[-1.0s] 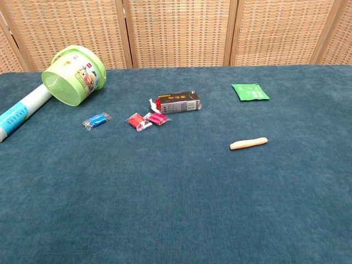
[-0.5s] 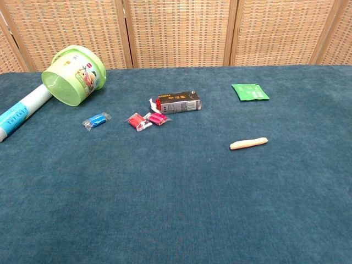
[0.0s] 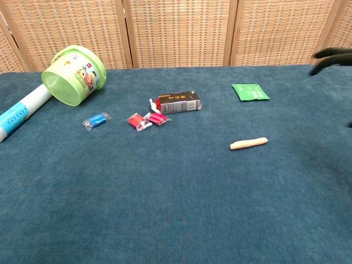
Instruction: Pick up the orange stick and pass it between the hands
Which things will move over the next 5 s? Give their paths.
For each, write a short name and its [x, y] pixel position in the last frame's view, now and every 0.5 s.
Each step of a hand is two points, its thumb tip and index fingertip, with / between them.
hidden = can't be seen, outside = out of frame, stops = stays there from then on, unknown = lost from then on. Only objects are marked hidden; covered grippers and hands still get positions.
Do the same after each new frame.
orange clay stick: [249, 144] [249, 144] [249, 144] [249, 144] [251, 143] [244, 135] [211, 113] [163, 97] [145, 101] [150, 103] [153, 105]
left hand: outside outside outside outside outside outside [0, 107]/[21, 37] [50, 116]/[86, 48] [130, 116]/[156, 80] [131, 111]/[147, 87] [138, 110]/[150, 93]
right hand: [348, 126]/[311, 75] [254, 124]/[239, 107] [255, 139]/[244, 128] [255, 146]/[246, 137] [255, 146]/[250, 140] [247, 138]/[244, 133] [215, 118]/[213, 113] [169, 105]/[168, 100] [153, 109]/[153, 104] [157, 110]/[157, 104] [160, 112]/[160, 107]

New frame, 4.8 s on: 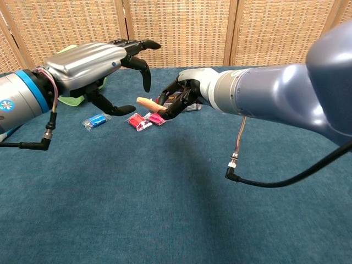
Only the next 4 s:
orange clay stick: [152, 105] [154, 106] [156, 107] [156, 108] [157, 108] [159, 107] [162, 105] [165, 98] [159, 88]
left hand: [135, 108]/[147, 91] [143, 112]/[153, 97] [153, 117]/[163, 105] [155, 115]/[162, 105] [156, 113]/[161, 105] [156, 110]/[159, 104] [153, 108]/[155, 102] [139, 101]/[142, 97] [110, 90]/[112, 86]
right hand: [159, 112]/[159, 106] [161, 113]/[161, 107] [162, 114]/[163, 108] [164, 114]/[165, 108] [166, 114]/[166, 108] [167, 113]/[167, 107] [172, 109]/[172, 104] [182, 101]/[182, 96] [201, 91]/[200, 86]

